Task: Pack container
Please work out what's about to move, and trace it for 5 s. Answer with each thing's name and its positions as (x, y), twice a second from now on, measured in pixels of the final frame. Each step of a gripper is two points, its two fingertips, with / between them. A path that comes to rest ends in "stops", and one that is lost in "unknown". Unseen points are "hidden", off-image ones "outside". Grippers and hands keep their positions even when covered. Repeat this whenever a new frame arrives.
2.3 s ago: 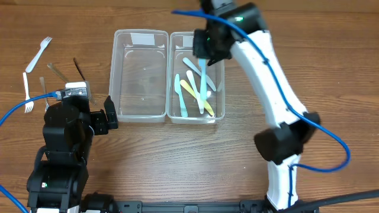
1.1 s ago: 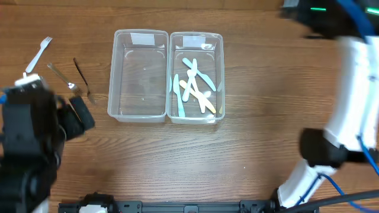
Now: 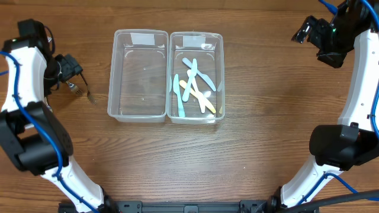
silver metal fork: (65, 79) (65, 79) hidden hidden hidden (81, 70) (139, 57) (152, 72) (152, 76) (151, 80) (151, 81)
robot's left gripper: (52, 92)/(77, 74) (62, 96)/(84, 81) (62, 93)/(73, 84) (66, 90)/(69, 88) (68, 89)/(68, 89) (71, 65)/(71, 65) (144, 50)/(144, 50) (148, 75)/(159, 74) (104, 54)/(133, 48) (55, 89)/(81, 70) (77, 96)/(100, 80)

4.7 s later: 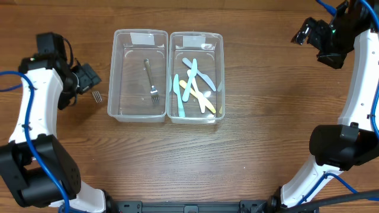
dark thin metal fork: (88, 81) (88, 81) (88, 81) (88, 81) (86, 83) (86, 82) hidden hidden hidden hidden (153, 73)
robot's left gripper: (70, 100)/(94, 82) (79, 95)/(101, 80) (82, 100)/(103, 87) (85, 104)/(98, 96) (85, 101)/(95, 95) (87, 98)/(92, 95) (90, 96)/(90, 96) (92, 95)/(92, 95) (136, 48)/(136, 48) (153, 80)/(160, 80) (109, 68)/(134, 65)

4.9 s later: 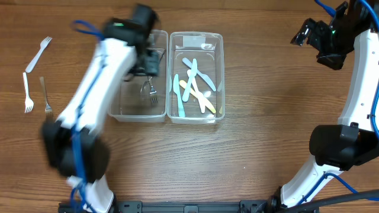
silver metal fork: (46, 99) (46, 99) (46, 99) (46, 99) (46, 99) (46, 99) (47, 98) (51, 95) (52, 94) (77, 70) (111, 58)
robot's left gripper: (129, 72)/(151, 71) (14, 107)/(43, 84) (34, 117)/(60, 100) (27, 107)/(54, 93) (35, 108)/(60, 96) (43, 100)/(69, 90) (47, 100)/(69, 91) (55, 98)/(62, 95) (58, 97)/(59, 96) (74, 77)/(74, 77) (128, 57)/(128, 57)

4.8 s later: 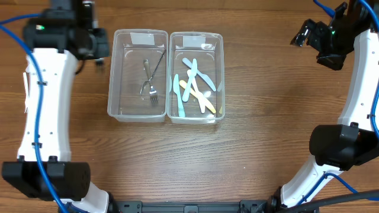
silver metal fork: (97, 50) (132, 70) (152, 82) (151, 83) stops
white plastic fork: (27, 93) (27, 93) (27, 93) (27, 93) (27, 93) (27, 93) (27, 93) (28, 92) (32, 91) (70, 66) (112, 64)
robot's left gripper: (100, 49)/(100, 49) (151, 80)/(152, 80) (128, 72)/(151, 74) outside/(11, 61) outside/(26, 84) (14, 102)/(40, 90) (20, 95)/(37, 87) (29, 92)/(32, 91) (31, 92)/(31, 92) (54, 49)/(55, 49) (137, 69)/(137, 69)

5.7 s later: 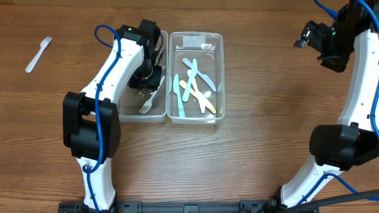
pale blue plastic fork: (39, 54) (39, 54) (39, 54) (39, 54) (39, 54) (39, 54) (40, 55) (41, 55) (44, 57) (47, 60) (50, 50)
robot's left gripper: (142, 88)/(153, 89) (50, 12)/(92, 11) outside/(31, 3) (16, 36)/(44, 38) (33, 36)/(59, 43) (37, 37)/(60, 42) (37, 43)/(57, 43) (43, 44)/(52, 44) (45, 44)/(51, 44) (46, 46)/(51, 46) (52, 43)/(57, 42)

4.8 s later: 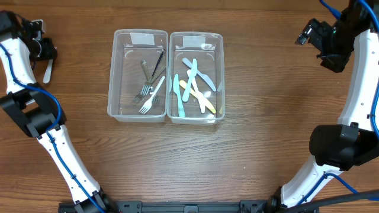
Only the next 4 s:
dark thin metal fork: (153, 73) (153, 73) (153, 73) (153, 73) (151, 72) (148, 71) (145, 70) stops
pale blue plastic fork: (50, 62) (86, 49) (139, 60) (153, 68) (151, 86) (149, 96) stops
robot's left gripper: (51, 52)/(56, 51) (82, 13)/(89, 13) (149, 54)/(155, 54) (152, 63)/(157, 63) (148, 83)/(153, 83) (144, 86)/(156, 87) (123, 33)/(155, 34) (81, 38)/(120, 39) (50, 89)/(92, 82)
robot's right gripper: (296, 43)/(321, 62) (297, 43)/(322, 62) (300, 47)/(327, 64) (303, 47)/(330, 64) (304, 48)/(331, 65) (304, 48)/(331, 65) (307, 37)/(334, 53) (307, 46)/(335, 63) (299, 76)/(329, 93)

